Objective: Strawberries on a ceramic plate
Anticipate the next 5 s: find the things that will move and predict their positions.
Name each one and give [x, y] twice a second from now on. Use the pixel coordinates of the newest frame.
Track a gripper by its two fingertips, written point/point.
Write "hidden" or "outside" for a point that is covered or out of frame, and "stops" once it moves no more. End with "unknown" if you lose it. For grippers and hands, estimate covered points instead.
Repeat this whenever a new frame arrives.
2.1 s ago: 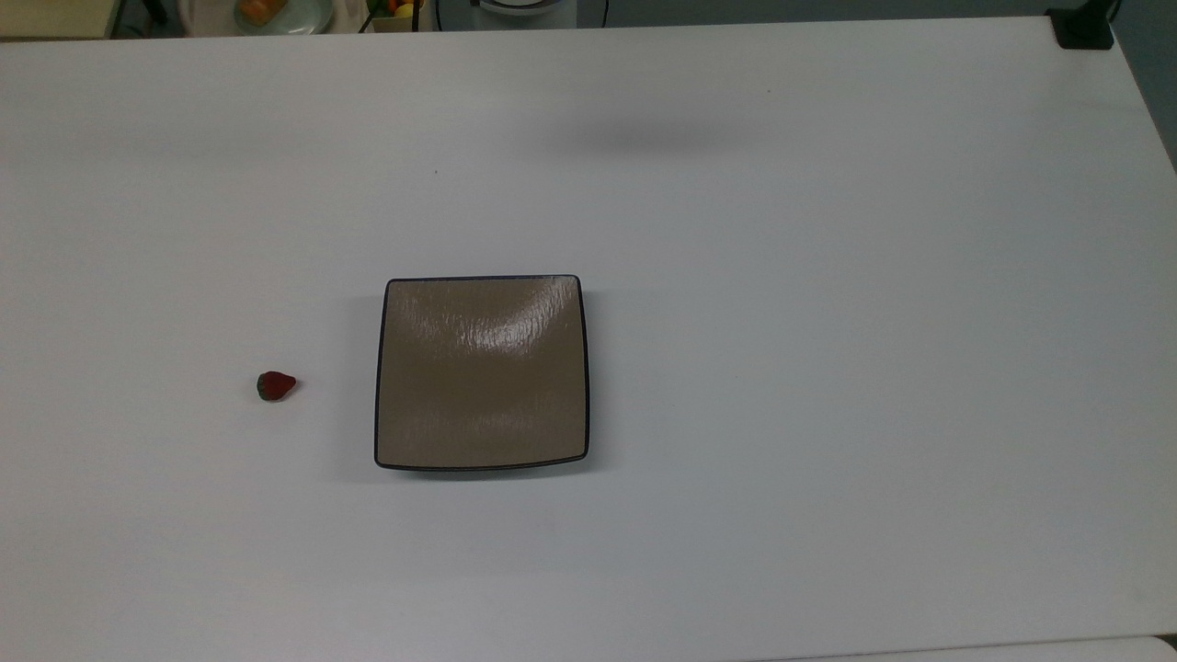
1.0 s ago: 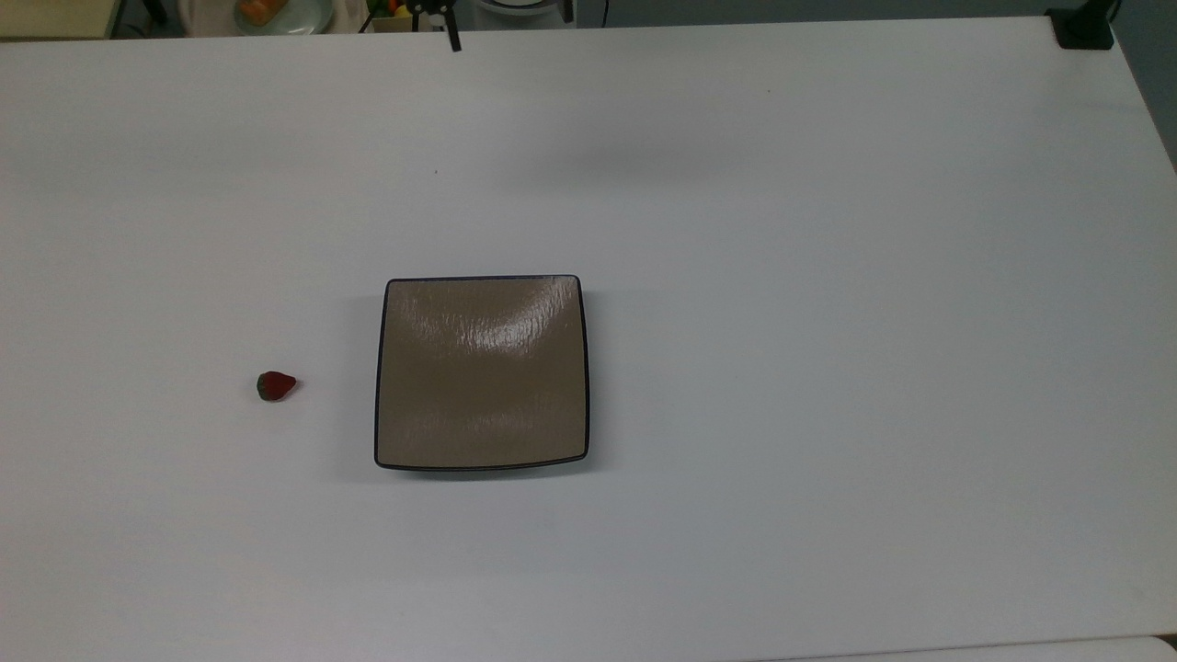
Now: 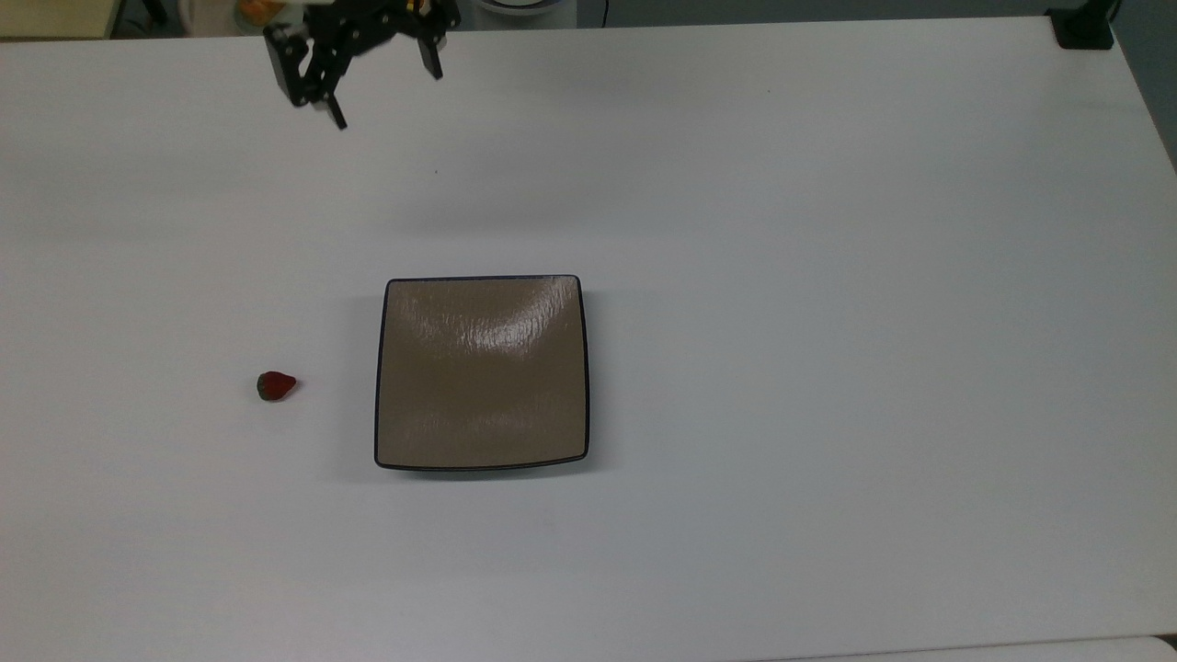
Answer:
red strawberry: [276, 386] [276, 386] [276, 386] [276, 386] [276, 386] [276, 386] [276, 386] [274, 387] [270, 388] [260, 386] [208, 322]
gripper: [341, 122]/[429, 77] [312, 193]/[401, 152] [275, 285]/[364, 250] [225, 347]/[314, 319] [221, 382]/[308, 357] [233, 387]/[304, 364] [236, 393]/[298, 373] [242, 394]/[291, 377] [252, 393]/[281, 383] [247, 393]/[277, 383] [190, 332]/[224, 323]

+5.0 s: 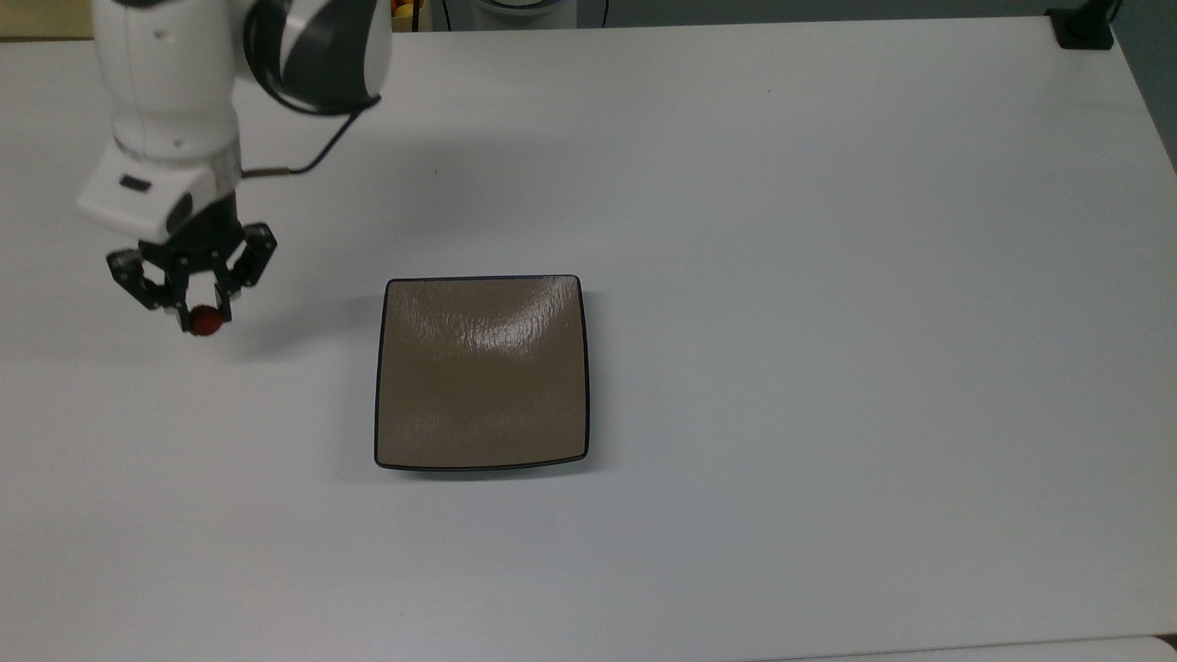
red strawberry: [206, 320] [236, 239] [315, 209] [408, 241] [419, 290] [447, 339] [479, 376] [493, 393] [483, 390] [472, 390] [458, 390]
gripper: [188, 329]/[222, 320] [210, 236]/[247, 227] [301, 214]/[337, 205] [394, 246]/[427, 234] [408, 295]/[439, 285] [426, 353]/[455, 346] [466, 375]/[495, 368] [473, 389]/[512, 380] [450, 383]/[531, 363] [400, 256]/[492, 224] [344, 63]/[442, 29]

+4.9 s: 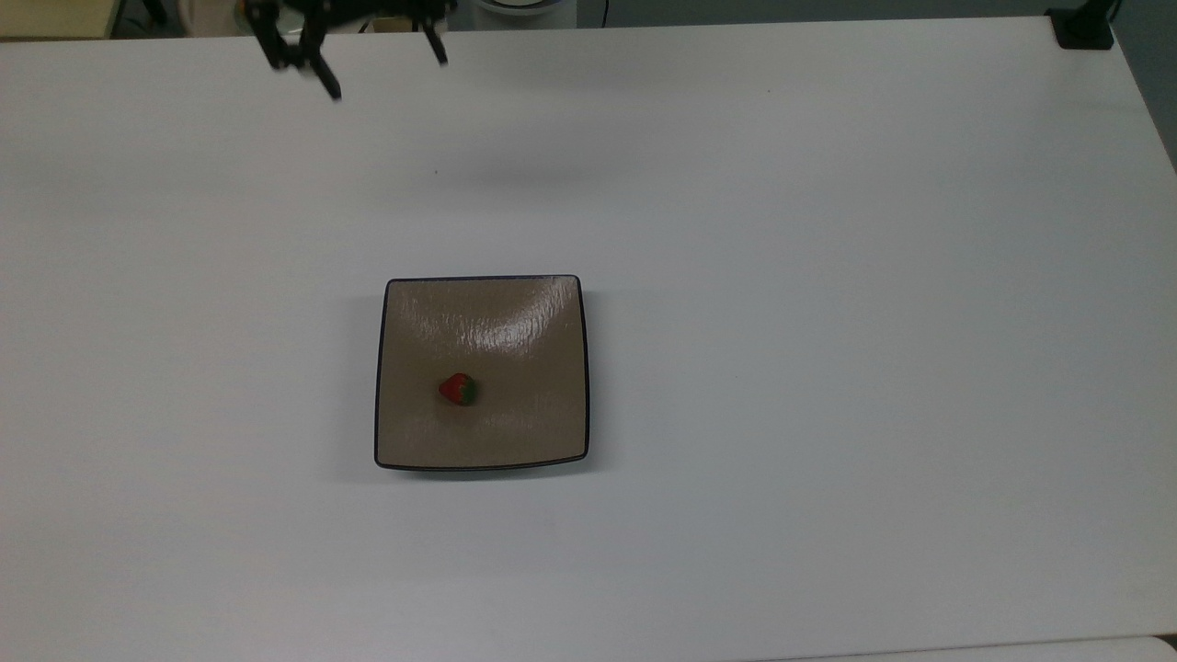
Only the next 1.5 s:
gripper: [342, 86]/[439, 52] [392, 15]/outside [459, 25]/[562, 19] [460, 39]/[563, 34]

